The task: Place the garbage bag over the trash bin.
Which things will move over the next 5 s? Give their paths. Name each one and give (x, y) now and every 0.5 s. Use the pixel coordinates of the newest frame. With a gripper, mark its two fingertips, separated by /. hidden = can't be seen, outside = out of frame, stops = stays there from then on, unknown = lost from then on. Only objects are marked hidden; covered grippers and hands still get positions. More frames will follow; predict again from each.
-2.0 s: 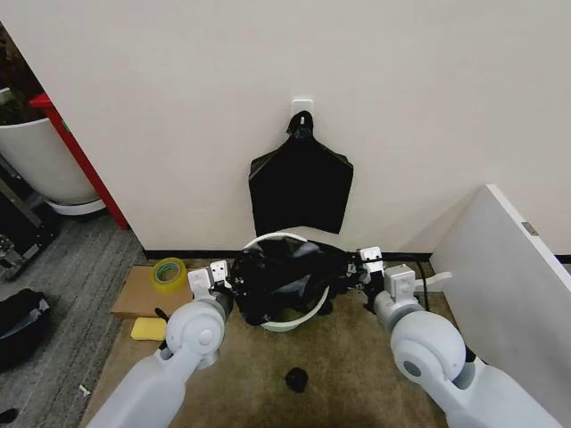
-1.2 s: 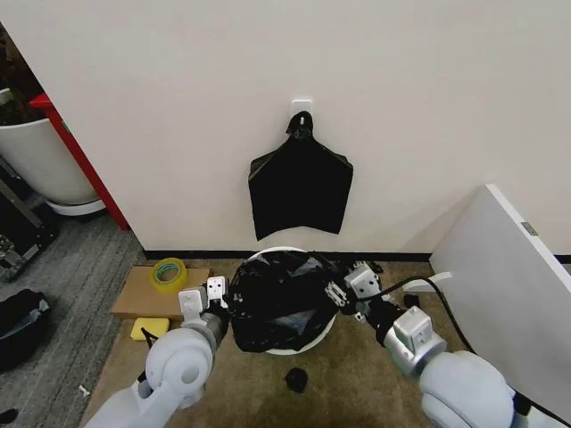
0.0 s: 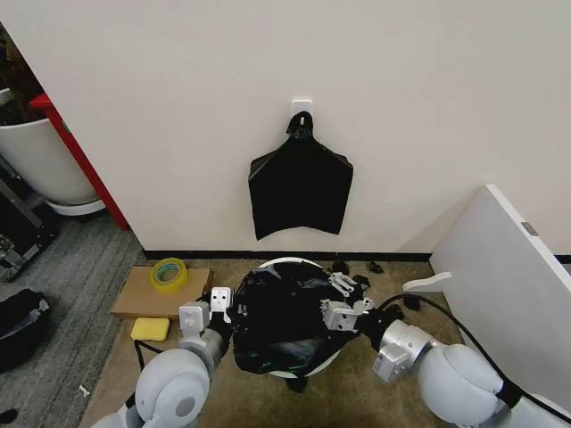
black garbage bag: (289, 317) (289, 321) (287, 317) (285, 314) (284, 313) (282, 313) (281, 311) (281, 310) (280, 307) (280, 304) (280, 301)
pale green trash bin: (292, 318) (292, 322) (290, 322) (289, 322) (289, 322) (289, 322) (287, 320) (284, 317) (283, 313) stops
robot's left gripper: (245, 299)/(246, 299) (248, 297)/(248, 297) (250, 289)/(251, 289) (245, 279)/(245, 280) (235, 284)/(235, 284) (238, 296)/(239, 296) (243, 298)/(243, 298) (241, 293)/(241, 293) (239, 290)/(239, 290) (239, 287)/(240, 287) (238, 285)/(238, 285)
robot's right gripper: (312, 272)/(308, 284) (301, 278)/(301, 278) (328, 248)/(328, 248) (341, 269)/(341, 270) (350, 243)/(336, 248) (361, 264)/(325, 277) (346, 271)/(310, 292) (330, 289)/(310, 304) (321, 297)/(309, 302) (333, 304)/(308, 312) (316, 307)/(310, 309)

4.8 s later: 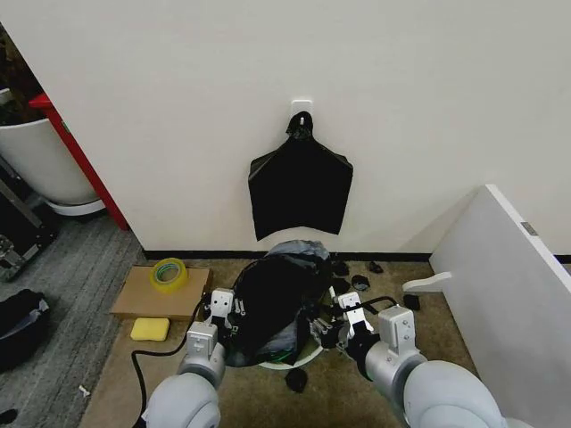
black garbage bag: (280, 303) (279, 297) (280, 292) (288, 288) (287, 289) (286, 292) (279, 297) (288, 300) (296, 303) (299, 301) (297, 297)
pale green trash bin: (282, 310) (282, 306) (282, 302) (282, 299) (283, 299) (283, 301) (277, 303) (286, 308) (295, 312) (298, 310) (296, 303)
robot's left gripper: (237, 285)/(238, 286) (237, 283)/(238, 283) (234, 284)/(234, 284) (236, 282)/(237, 282) (238, 283)/(238, 283) (238, 289)/(238, 289) (232, 292)/(232, 292) (250, 286)/(251, 286) (255, 287)/(255, 287) (253, 286)/(254, 286) (248, 283)/(249, 283)
robot's right gripper: (319, 307)/(306, 311) (315, 303)/(315, 303) (337, 297)/(336, 297) (359, 303)/(359, 303) (348, 317)/(348, 317) (354, 312)/(346, 312) (383, 311)/(354, 316) (336, 316)/(306, 338) (320, 323)/(303, 336) (313, 335)/(311, 336) (300, 335)/(299, 335)

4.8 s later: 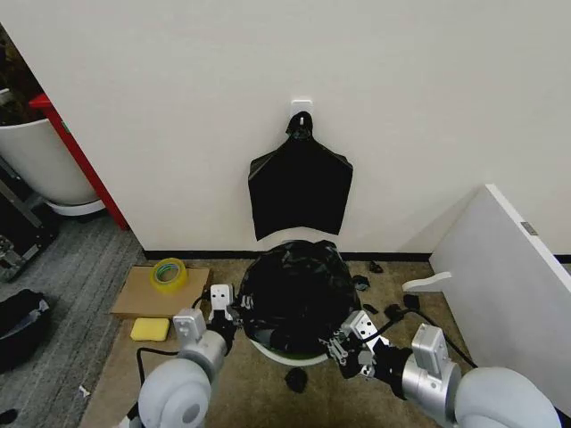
black garbage bag: (298, 299) (296, 295) (294, 291) (292, 288) (283, 283) (276, 279) (283, 286) (290, 292) (295, 296) (299, 298) (302, 299)
pale green trash bin: (296, 306) (295, 300) (294, 293) (292, 289) (284, 286) (277, 283) (284, 289) (290, 294) (294, 298) (298, 300) (302, 301)
robot's left gripper: (252, 287)/(252, 286) (244, 280)/(245, 280) (251, 283)/(251, 282) (249, 288)/(249, 287) (239, 283)/(240, 283) (223, 275)/(223, 275) (231, 269)/(232, 269) (247, 266)/(247, 266) (252, 268)/(252, 268) (255, 268)/(255, 268) (257, 270)/(257, 270)
robot's right gripper: (311, 330)/(311, 330) (287, 356)/(287, 356) (303, 359)/(303, 359) (321, 346)/(320, 347) (318, 343)/(313, 354) (310, 335)/(295, 375) (327, 264)/(306, 288) (362, 237)/(348, 237) (346, 244)/(336, 246) (340, 244)/(336, 245) (340, 242)/(340, 242)

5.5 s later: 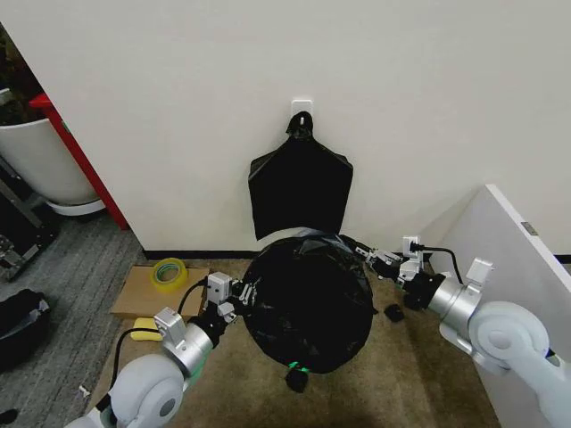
black garbage bag: (309, 302) (309, 305) (309, 307) (292, 296) (288, 289) (306, 297) (316, 307) (319, 313) (321, 319) (322, 322) (323, 325)
pale green trash bin: (307, 305) (308, 307) (308, 309) (292, 298) (288, 290) (305, 299) (315, 309) (317, 315) (319, 321) (320, 324) (321, 327)
robot's left gripper: (262, 268)/(263, 268) (266, 268)/(266, 268) (264, 270)/(265, 270) (259, 272)/(260, 272) (236, 270)/(237, 270) (264, 275)/(264, 275) (273, 284)/(274, 284) (276, 288)/(276, 288) stops
robot's right gripper: (349, 241)/(349, 241) (356, 250)/(356, 250) (362, 242)/(358, 244) (389, 235)/(372, 237) (370, 250)/(346, 257) (330, 290)/(326, 292) (312, 298)/(312, 298) (303, 302)/(303, 302) (310, 302)/(310, 302) (312, 301)/(312, 301) (307, 298)/(307, 299)

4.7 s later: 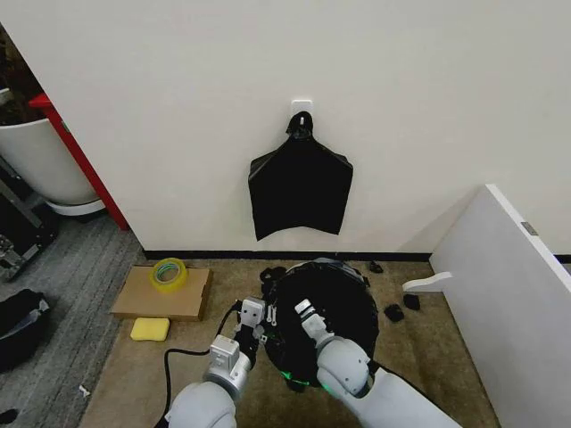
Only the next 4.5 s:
black garbage bag: (322, 323) (323, 327) (312, 322) (302, 317) (288, 322) (288, 311) stops
pale green trash bin: (320, 325) (321, 329) (311, 324) (301, 319) (288, 324) (288, 315) stops
robot's left gripper: (275, 290)/(276, 290) (276, 291)/(277, 292) (267, 288)/(267, 288) (255, 299)/(256, 299) (244, 314)/(244, 314) (244, 312)/(252, 309) (232, 306)/(258, 299) (180, 267)/(221, 267) (151, 292)/(199, 291) (164, 301)/(214, 300)
robot's right gripper: (304, 308)/(304, 308) (308, 306)/(308, 306) (296, 304)/(295, 304) (306, 260)/(287, 272) (355, 247)/(318, 259) (351, 251)/(313, 263) (350, 251)/(313, 260) (392, 253)/(352, 253) (420, 271)/(374, 274) (425, 278)/(376, 281)

